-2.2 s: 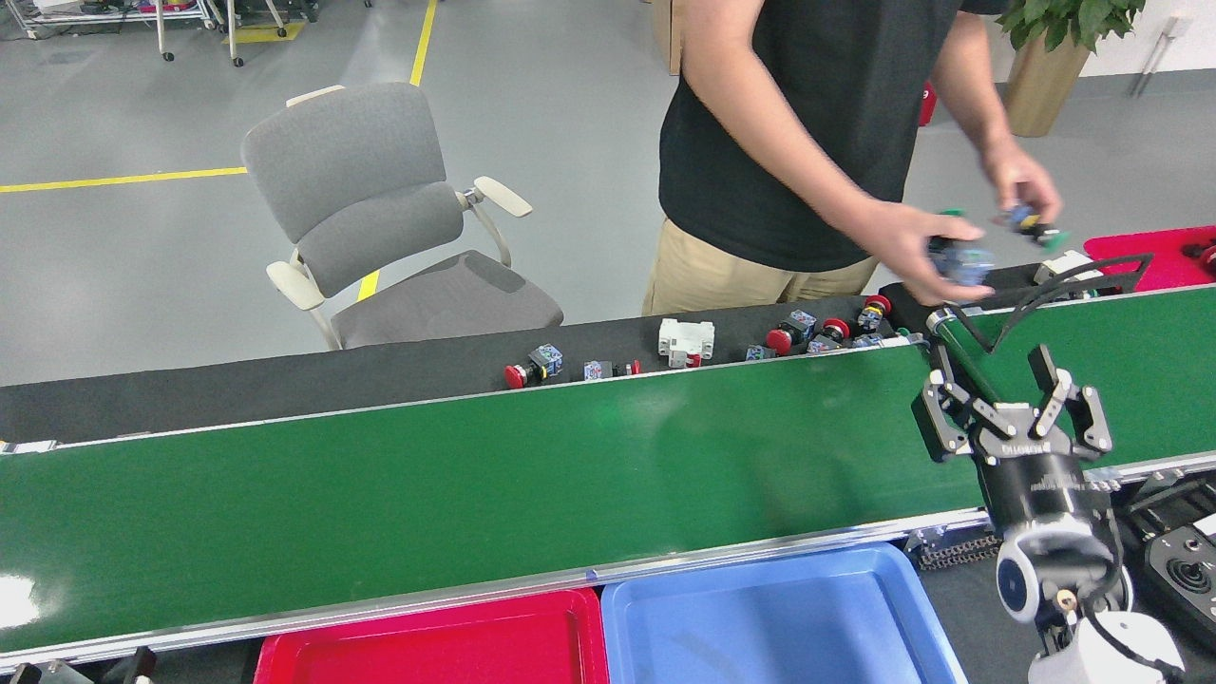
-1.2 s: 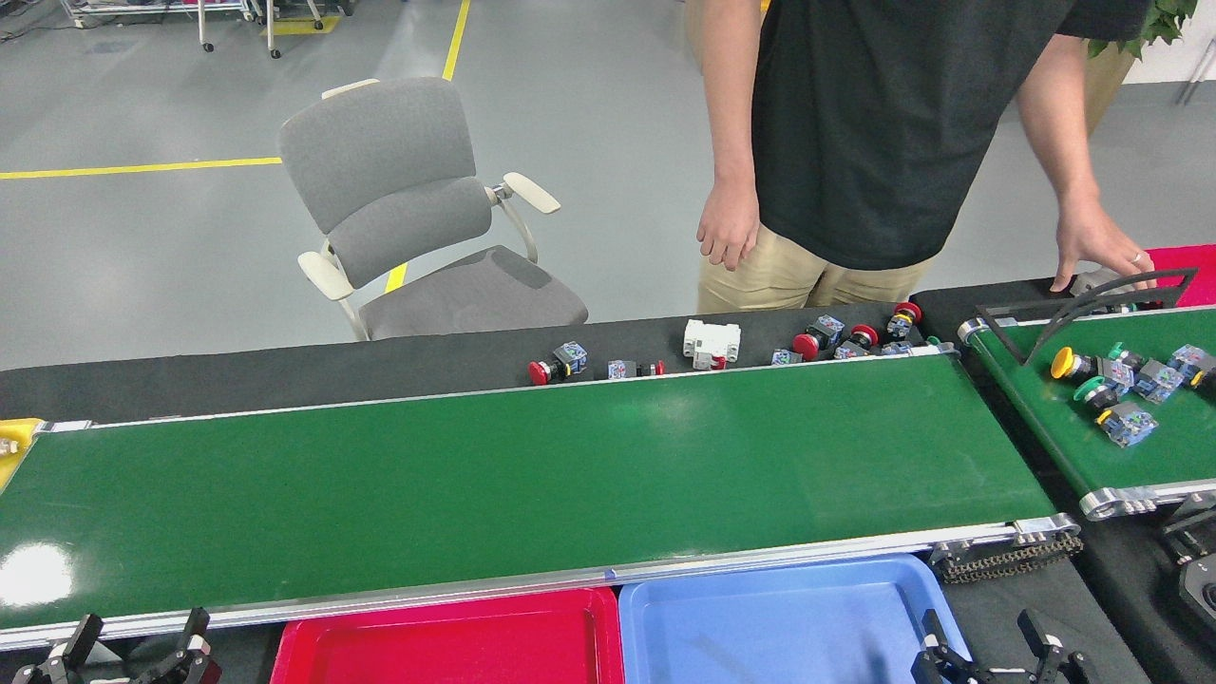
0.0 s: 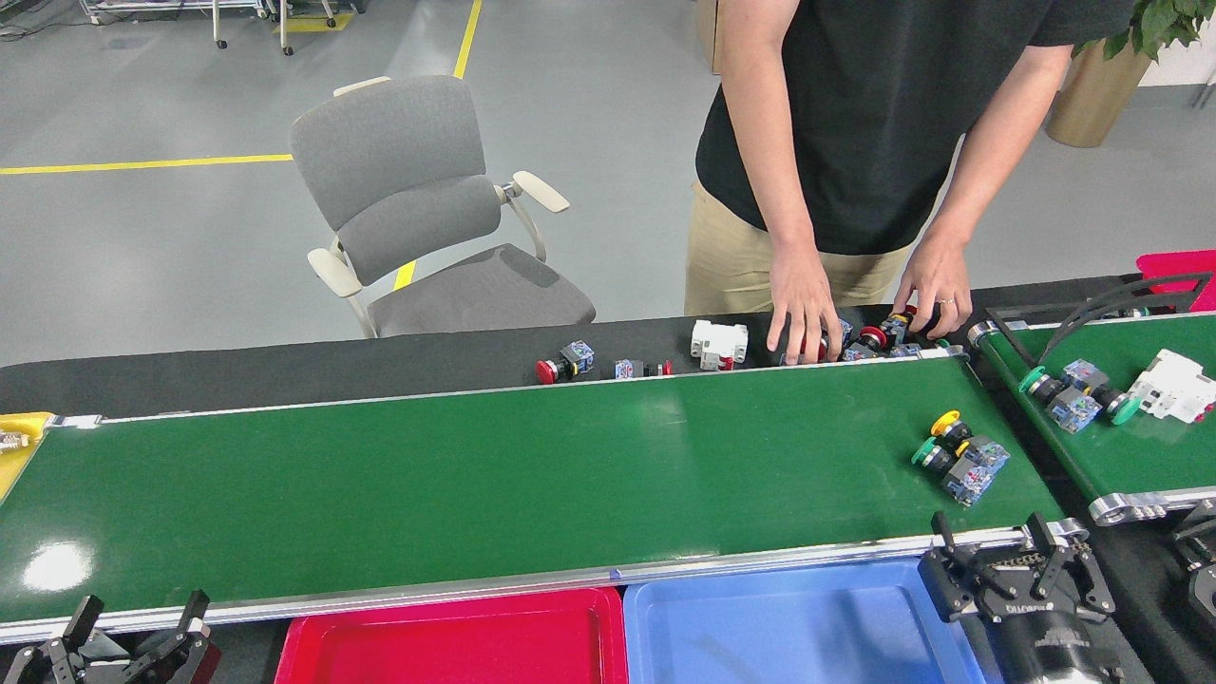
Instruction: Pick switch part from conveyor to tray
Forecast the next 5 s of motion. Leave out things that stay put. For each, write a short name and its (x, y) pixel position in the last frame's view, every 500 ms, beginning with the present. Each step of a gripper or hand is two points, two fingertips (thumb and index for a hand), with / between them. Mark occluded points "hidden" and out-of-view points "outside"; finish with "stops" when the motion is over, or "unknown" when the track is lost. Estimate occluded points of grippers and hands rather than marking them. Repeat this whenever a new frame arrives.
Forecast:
yellow push-button switch: (969, 441) (926, 447) (889, 447) (849, 439) (725, 427) (579, 624) (551, 658) (546, 663) (548, 662) (547, 661) (537, 664)
green push-button switch: (952, 471) (911, 472) (868, 464) (825, 452) (713, 457) hidden hidden hidden hidden hidden hidden
green push-button switch: (1058, 397) (961, 439) (919, 430) (871, 409) (831, 413) (811, 421) (764, 422) (720, 424) (681, 426) (641, 428) (601, 431)
green push-button switch: (1100, 391) (1042, 408) (976, 434) (942, 436) (903, 439) (882, 449) (834, 449) (789, 448) (747, 445) (709, 437) (634, 522)
white circuit breaker: (1172, 388) (1120, 394) (1064, 402) (1013, 420) (978, 430) (961, 443) (913, 443) (869, 444) (832, 444) (789, 436) (745, 432)
red push-button switch: (827, 340) (827, 324) (870, 280) (1094, 307) (1106, 389) (1064, 433) (1002, 448) (952, 456) (913, 459) (871, 461) (828, 463)
red push-button switch: (893, 329) (892, 312) (952, 255) (1160, 287) (1178, 390) (1160, 421) (1081, 427) (1003, 428) (947, 429) (905, 431) (864, 432)
red push-button switch: (864, 346) (877, 322) (972, 257) (1195, 285) (1208, 371) (1202, 402) (1140, 405) (1058, 416) (989, 429) (948, 431) (907, 433)
green push-button switch: (920, 350) (916, 346) hidden hidden hidden hidden (1189, 371) (1167, 373) (1122, 379) (1075, 387) (1026, 411)
red push-button switch: hidden hidden (864, 348) (867, 348) (867, 348) (888, 353) (991, 285) hidden hidden (1188, 373) (1139, 374)
green push-button switch: hidden hidden hidden hidden hidden hidden (1134, 226) hidden hidden hidden (1188, 379)
red push-button switch: (566, 363) (567, 363) (569, 363) (570, 363) (570, 363) (588, 361) (582, 361) (579, 361) (580, 361) (580, 362) (622, 352)
white circuit breaker: (720, 344) (721, 344) (722, 344) (724, 344) (724, 344) (744, 346) (737, 345) (732, 344) (734, 344) (733, 344) (751, 333)
hand on the left: (832, 319)/(834, 359) (844, 315)/(824, 343) (891, 263)/(872, 290) (1142, 264)/(1139, 306) (910, 259)/(898, 285) (855, 304)/(831, 321) (988, 257)/(968, 291) (1096, 228)/(1091, 264) (950, 247)/(949, 267) (703, 307)/(672, 327) (674, 336)/(632, 360)
hand on the right: (897, 312)/(916, 331) (894, 295)/(906, 320) (977, 251)/(993, 255) (1197, 260)/(1214, 268) (1139, 248)/(1152, 259) (1170, 294)/(1194, 304) (1150, 252)/(1174, 272) outside outside (939, 267)/(956, 281) (828, 276)/(841, 305)
robot's left gripper: (102, 602)/(201, 598) (113, 601)/(210, 598) (114, 591)/(211, 588) (130, 582)/(225, 581) (128, 582)/(223, 581) (118, 592)/(214, 585) (111, 608)/(208, 601) (111, 608)/(208, 602) (114, 600)/(211, 594) stops
robot's right gripper: (1031, 521)/(941, 521) (976, 493)/(896, 496) (938, 457)/(861, 464) (835, 438)/(825, 439) (725, 410)/(718, 415) (622, 523)/(589, 601) (930, 563)/(855, 575) (881, 497)/(801, 508) (779, 456)/(706, 471) (716, 428)/(706, 430) (631, 485)/(619, 495)

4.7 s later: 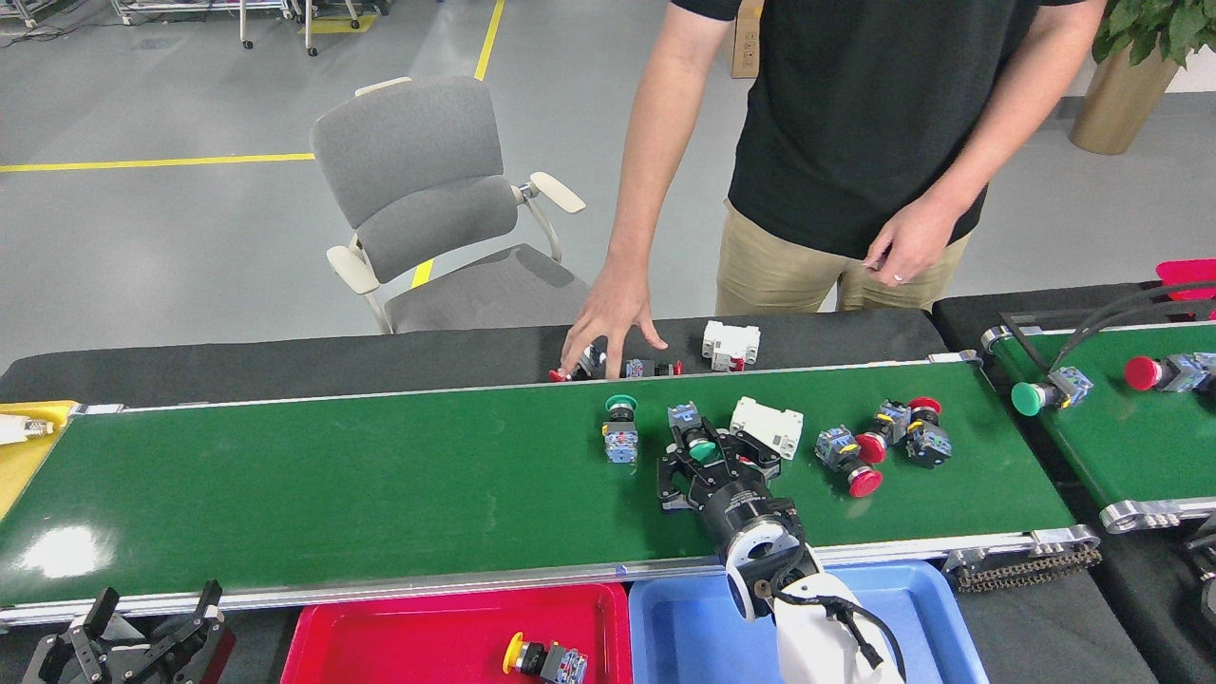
yellow push-button switch: (545, 661) (528, 666) (497, 679) (491, 680) (496, 677) (507, 673) (506, 677) (498, 682) (495, 682) (500, 680) (506, 678)
green push-button switch: (621, 429) (581, 433) (509, 440) (453, 449) (424, 452) (421, 480) (440, 658) (437, 673) (436, 680) (441, 676) (447, 672)
green push-button switch: (693, 433) (576, 608) (540, 642) (533, 644) (538, 642) (549, 639) (543, 643) (530, 650) (525, 651) (531, 648) (539, 644)
white circuit breaker: (766, 429) (725, 434) (653, 436) (597, 441) (566, 445) (540, 447) (500, 453) (452, 462) (406, 467) (375, 467) (360, 456)
red push-button switch: (849, 462) (807, 463) (735, 458) (679, 463) (647, 468) (618, 486) (584, 575) (577, 618) (575, 638) (580, 634) (586, 631)
red push-button switch: (884, 431) (845, 433) (771, 428) (715, 430) (684, 435) (655, 437) (620, 440) (574, 444) (531, 449) (495, 452) (465, 454)
red push-button switch: (927, 431) (887, 434) (815, 426) (758, 427) (726, 433) (697, 440) (661, 445) (615, 450) (571, 453) (537, 458) (504, 460)
green push-button switch: (1051, 391) (1002, 430) (925, 423) (867, 423) (838, 430) (814, 439) (776, 443) (730, 447) (687, 451) (653, 454) (619, 456)
red push-button switch: (1167, 372) (1112, 376) (1018, 366) (936, 386) (910, 399) (885, 409) (852, 415) (806, 417) (763, 420) (731, 424) (700, 426)
green push-button switch: (1210, 372) (1167, 385) (1069, 368) (998, 367) (956, 392) (929, 407) (894, 413) (849, 415) (807, 418) (775, 422) (744, 428)
red push-button switch: (580, 363) (664, 341) (944, 263) (1079, 338) (1050, 349) (1041, 373) (999, 394) (947, 435) (902, 457) (869, 462) (835, 470)
red push-button switch: (656, 371) (654, 328) (956, 228) hidden (1211, 366) (1201, 381) (1173, 388) (1117, 389) (1060, 392) (995, 409) (891, 413)
white circuit breaker: (732, 344) (770, 322) (957, 233) (983, 228) (1198, 289) (1203, 334) (1188, 345) (1157, 353) (1116, 361) (1077, 371) (1049, 384)
hand on the left: (663, 346)/(612, 376) (685, 326)/(651, 343) (952, 235)/(936, 259) (974, 216)/(984, 248) (718, 272)/(707, 292) (766, 286)/(757, 305) (739, 272)/(733, 287) (729, 276)/(722, 291) (740, 287)/(734, 303) (749, 290)/(736, 309) (756, 285)/(745, 304)
hand on the right: (868, 264)/(884, 281) (789, 288)/(799, 328) (959, 211)/(973, 247) (984, 209)/(995, 237) (1160, 254)/(1179, 261) (1024, 258)/(1037, 263) (1160, 332)/(1183, 323) (961, 256)/(973, 262) (918, 266)/(934, 276) (933, 268)/(956, 281) (940, 273)/(955, 284)
robot's left gripper: (120, 593)/(216, 587) (133, 584)/(227, 581) (326, 507)/(406, 528) (388, 471)/(463, 488) (386, 459)/(448, 467) (423, 463)/(427, 464) (375, 614)/(438, 666) (183, 625)/(274, 630) (266, 514)/(344, 537) (326, 475)/(392, 494) (353, 474)/(363, 476)
robot's right gripper: (697, 428)/(691, 429) (587, 568)/(548, 653) (790, 535)/(717, 563) (781, 490)/(706, 512) (674, 459)/(613, 486) (632, 476)/(625, 480) (614, 562)/(560, 636) (696, 536)/(632, 586) (819, 486)/(740, 500) (709, 444)/(643, 476) (623, 451)/(587, 473)

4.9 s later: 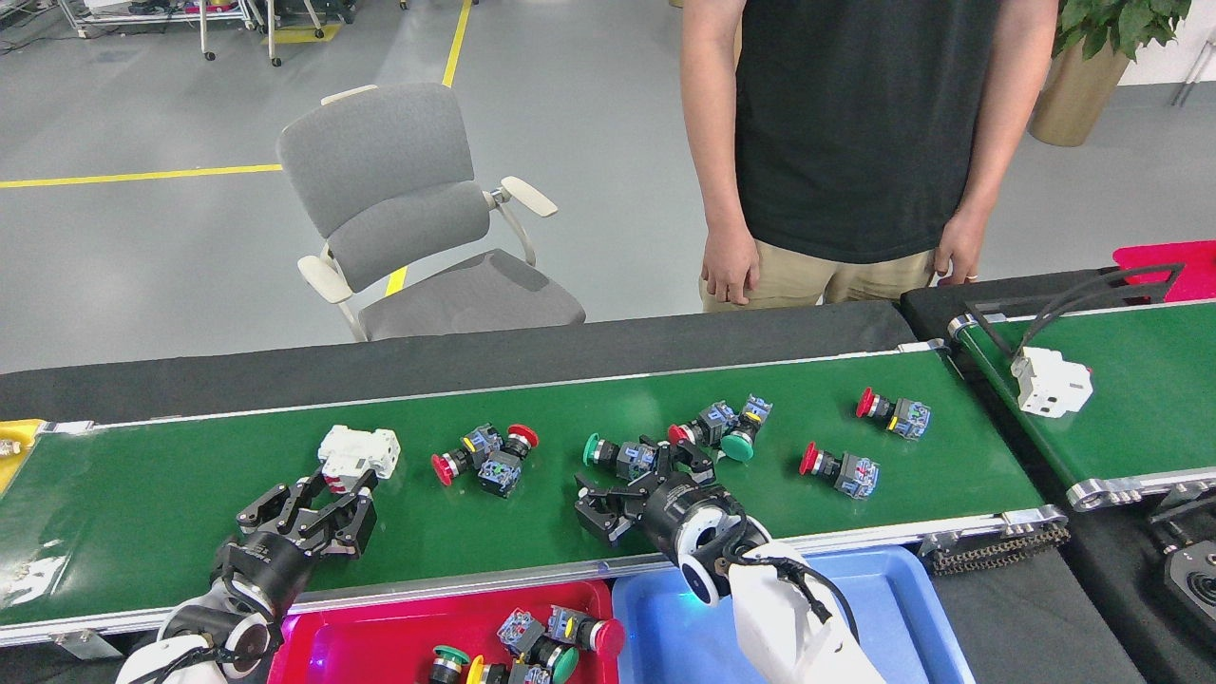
green push-button switch: (538, 644) (547, 642) (538, 646) (538, 646) hidden (521, 654) (540, 648) (557, 643) (554, 642) (522, 653) (471, 669)
white circuit breaker: (359, 458) (368, 440) (323, 452) (342, 461) (540, 520) (673, 662) (698, 670) (713, 672) (708, 671) (676, 669) (631, 665)
red push-button switch: (585, 631) (594, 629) (589, 633) (586, 631) (573, 628) (568, 621) (588, 618) (602, 616) (600, 616) (566, 622) (515, 633)
red push-button switch: (467, 454) (440, 452) (391, 458) (349, 470) (278, 485) (229, 494) (211, 482) (197, 471) (152, 474) (57, 511) hidden
red push-button switch: (507, 460) (478, 460) (429, 467) (387, 473) (321, 490) (273, 500) (254, 491) (238, 479) (192, 483) (103, 517) hidden
green push-button switch: (621, 456) (594, 460) (565, 571) (503, 646) hidden (475, 661) (496, 657) (513, 651) (510, 651) (476, 661) (422, 680)
red push-button switch: (703, 426) (676, 429) (628, 437) (589, 440) (528, 447) (484, 456) (463, 453) (443, 451) (399, 453) (308, 478) (175, 533)
green push-button switch: (747, 427) (720, 431) (674, 435) (632, 439) (572, 445) (529, 452) (509, 452) (489, 451) (445, 453) (358, 475) (231, 522)
red push-button switch: (838, 469) (811, 476) (763, 481) (720, 484) (661, 488) (617, 494) (591, 499) (568, 500) (521, 503) (437, 520) (320, 560)
red push-button switch: (893, 412) (871, 420) (826, 422) (786, 425) (728, 426) (685, 429) (667, 435) (649, 440) (606, 442) (525, 453) (410, 480)
white circuit breaker: (1051, 382) (1029, 398) (987, 421) (948, 425) (888, 418) (847, 422) (833, 434) (816, 442) (787, 435) (789, 473) (769, 608)
hand on the left: (754, 285)/(743, 304) (772, 287)/(759, 308) (768, 289)/(754, 308) (764, 289)/(753, 308) (738, 284)/(725, 303) (732, 283)/(718, 302) (757, 285)/(746, 304) (783, 290)/(770, 309) (780, 289)/(767, 308) (732, 285)/(721, 302) (649, 281)/(640, 300)
hand on the right: (939, 272)/(954, 283) (948, 281)/(961, 290) (941, 279)/(954, 289) (937, 279)/(952, 289) (908, 267)/(921, 277) (897, 264)/(912, 274) (930, 275)/(945, 284) (959, 284)/(975, 293) (957, 283)/(972, 293) (902, 266)/(917, 276) (810, 249)/(824, 258)
robot's left gripper: (353, 474)/(364, 476) (360, 457)/(368, 459) (311, 471)/(319, 473) (324, 479)/(333, 482) (543, 545)/(559, 557) (615, 619)/outside (280, 540)/(369, 548) (204, 569)/(292, 582) (130, 558)/(219, 561) (35, 577)/(125, 565) outside
robot's right gripper: (632, 446)/(587, 472) (593, 464)/(588, 467) (585, 538)/(553, 575) (578, 543)/(523, 617) (918, 469)/(834, 478) (935, 491)/(851, 501) (923, 468)/(844, 475) (847, 453)/(780, 461) (788, 449)/(786, 450) (795, 505)/(786, 510) (823, 551)/(758, 590)

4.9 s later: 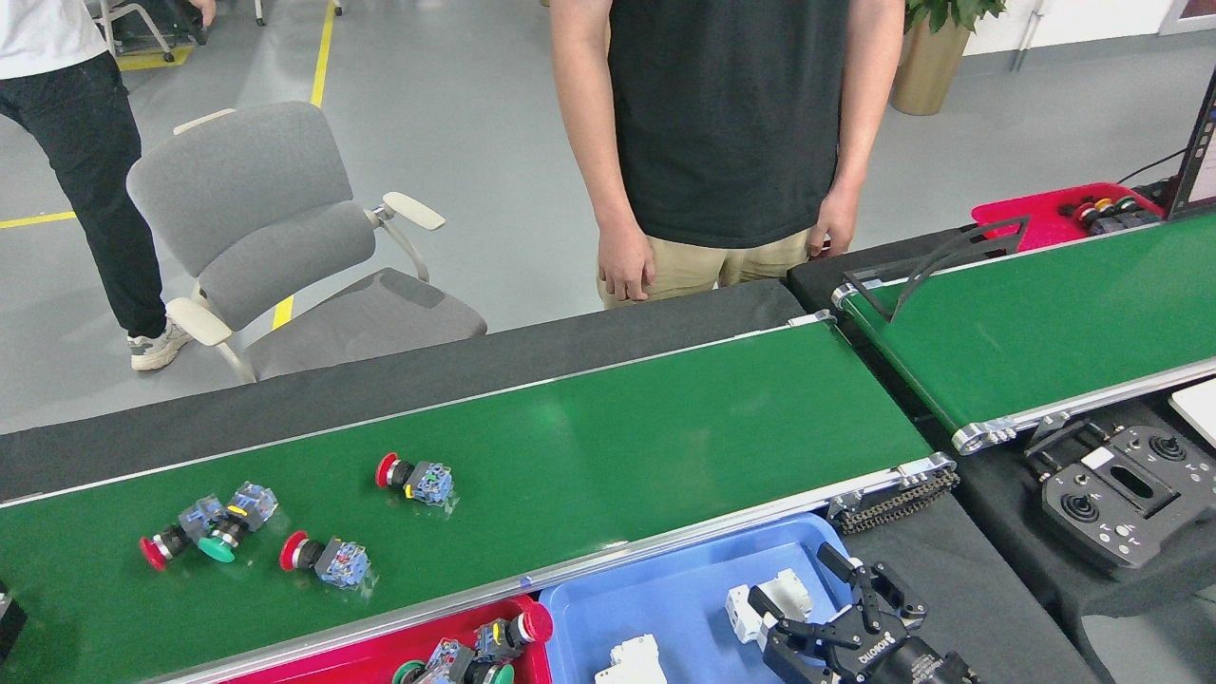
green push-button switch: (471, 669) (469, 669) (488, 661) (511, 657) (511, 657) (511, 657) (507, 659) (508, 659) (514, 657) stops
white circuit breaker: (631, 665) (629, 665) (647, 667) (667, 669) (667, 669) (667, 669) (663, 669) (664, 669) (671, 669) stops
red push-button switch: (515, 633) (513, 633) (531, 629) (555, 625) (555, 625) (555, 625) (551, 627) (552, 627) (557, 625) stops
red push-button switch: hidden hidden (61, 547) (292, 652) hidden hidden hidden hidden hidden hidden hidden
green push-button switch: (422, 680) (420, 680) (440, 677) (463, 669) (464, 669) (464, 669) (460, 671) (461, 670) (468, 669) stops
red push-button switch: (180, 532) (132, 546) (137, 531) (161, 513) (118, 519) (70, 526) (15, 534) (4, 536) hidden hidden hidden
green push-button switch: (236, 521) (189, 535) (192, 517) (213, 494) (173, 502) (125, 509) (69, 522) (28, 525) (8, 519) hidden hidden
red push-button switch: (325, 559) (276, 573) (259, 568) (236, 560) (191, 570) (140, 577) (78, 593) (47, 589) (122, 579) (298, 651) (342, 667)
red push-button switch: (414, 479) (371, 491) (356, 490) (338, 486) (299, 494) (252, 501) (200, 513) (155, 518) (120, 518) (79, 525) (40, 529)
white circuit breaker: (769, 608) (766, 608) (790, 621) (815, 633) (815, 633) (815, 633) (811, 633) (813, 633) (819, 635) stops
hand on the left: (650, 281)/(640, 300) (643, 279)/(633, 298) (670, 279)/(660, 298) (709, 279)/(697, 298) (709, 281)/(699, 300) (711, 279)/(699, 298) (705, 279)/(692, 298) (705, 279)/(693, 298) (713, 279)/(702, 298) stops
hand on the right: (811, 249)/(825, 258) (802, 247)/(816, 257) (833, 253)/(847, 264) (876, 262)/(889, 272) (876, 262)/(889, 272) (878, 262)/(891, 272) (870, 260)/(884, 270) (870, 261)/(885, 270) (879, 262)/(894, 272) (886, 264)/(899, 273) (891, 264)/(905, 274)
robot's left gripper: outside outside (64, 557)/(75, 555) (214, 643)/(287, 671) (140, 644)/(231, 643) (52, 681)/(156, 653) (34, 626)/(135, 598) (30, 586)/(72, 572) (138, 578)/(155, 577) (254, 646)/(330, 672) (33, 670)/(139, 642)
robot's right gripper: (827, 557)/(762, 597) (823, 541)/(758, 579) (891, 518)/(820, 547) (951, 504)/(867, 520) (945, 506)/(862, 524) (941, 507)/(858, 526) (933, 510)/(852, 530) stops

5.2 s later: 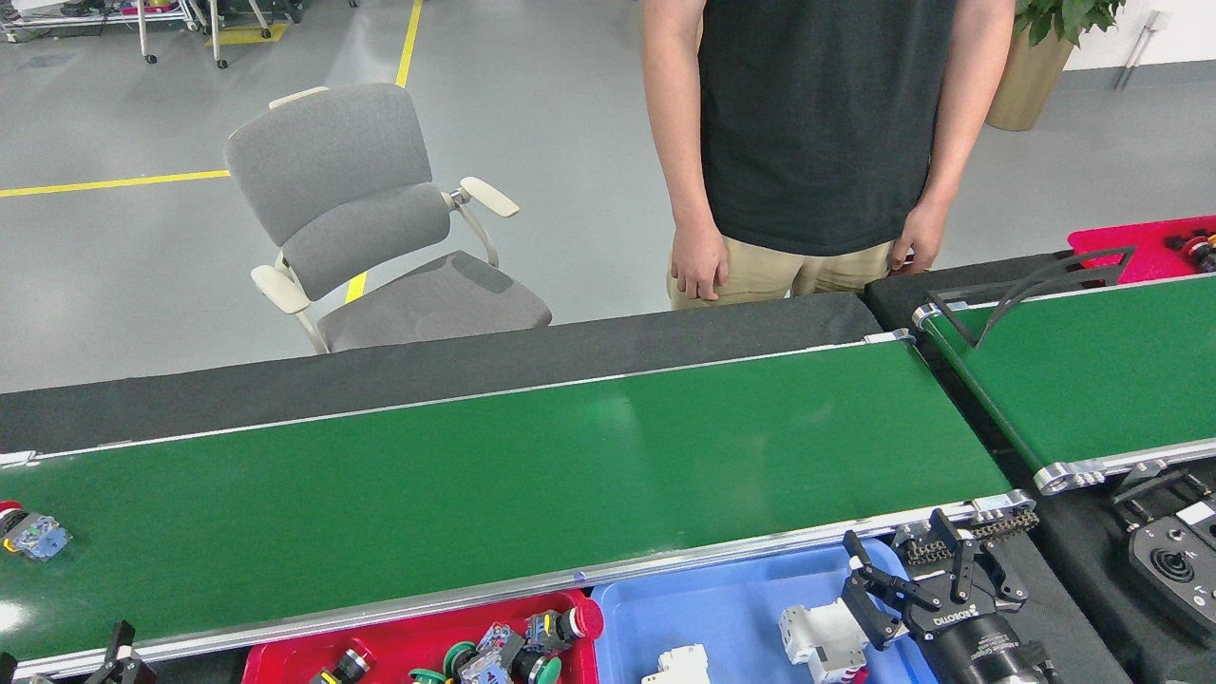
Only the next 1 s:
red push-button switch: (28, 530) (4, 534) hidden
hand on the left: (724, 281)/(712, 300) (733, 282)/(722, 301) (715, 256)/(701, 274)
robot's left gripper: (18, 655)/(126, 629) (41, 682)/(147, 666) (70, 659)/(170, 646)

